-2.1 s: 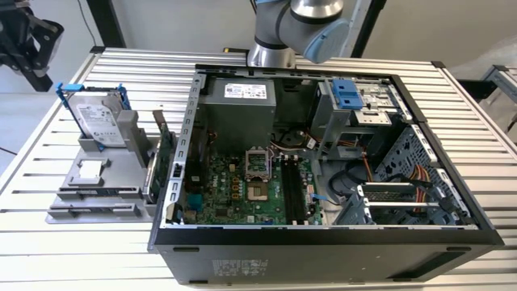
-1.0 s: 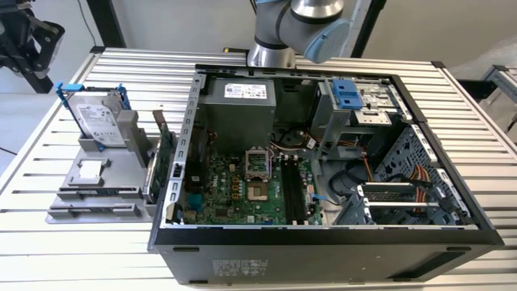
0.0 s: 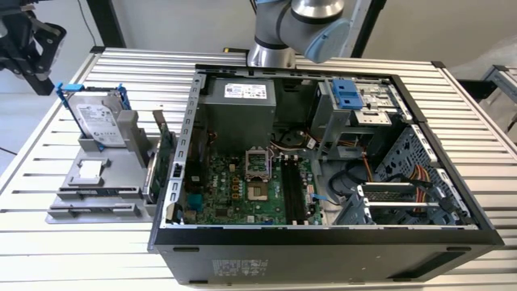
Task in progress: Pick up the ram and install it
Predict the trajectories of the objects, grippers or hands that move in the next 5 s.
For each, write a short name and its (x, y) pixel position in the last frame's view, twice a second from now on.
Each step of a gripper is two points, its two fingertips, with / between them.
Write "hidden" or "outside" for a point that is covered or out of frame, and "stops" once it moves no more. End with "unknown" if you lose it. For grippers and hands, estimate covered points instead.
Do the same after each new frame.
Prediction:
gripper: (48, 90)/(48, 90) (48, 92)/(48, 92) (48, 93)/(48, 93) (49, 94)/(49, 94) (50, 95)/(50, 95) (51, 96)/(51, 96) (52, 97)/(52, 97) (52, 99)/(52, 99) (53, 100)/(53, 100) (55, 102)/(55, 102) (56, 103)/(56, 103)

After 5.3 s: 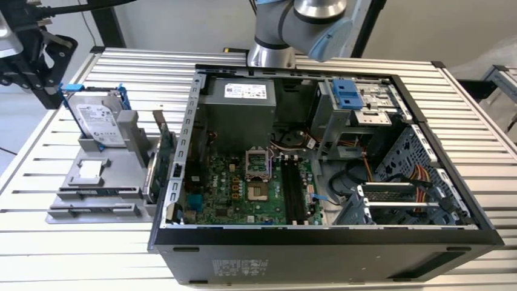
gripper: (56, 104)/(56, 104) (58, 104)/(58, 104) (58, 105)/(58, 105) (59, 105)/(59, 105) (60, 106)/(60, 106) (59, 107)/(59, 107) (58, 110)/(58, 110) (56, 113)/(56, 113) (55, 115)/(55, 115) (51, 117)/(51, 117) (50, 119)/(50, 119)

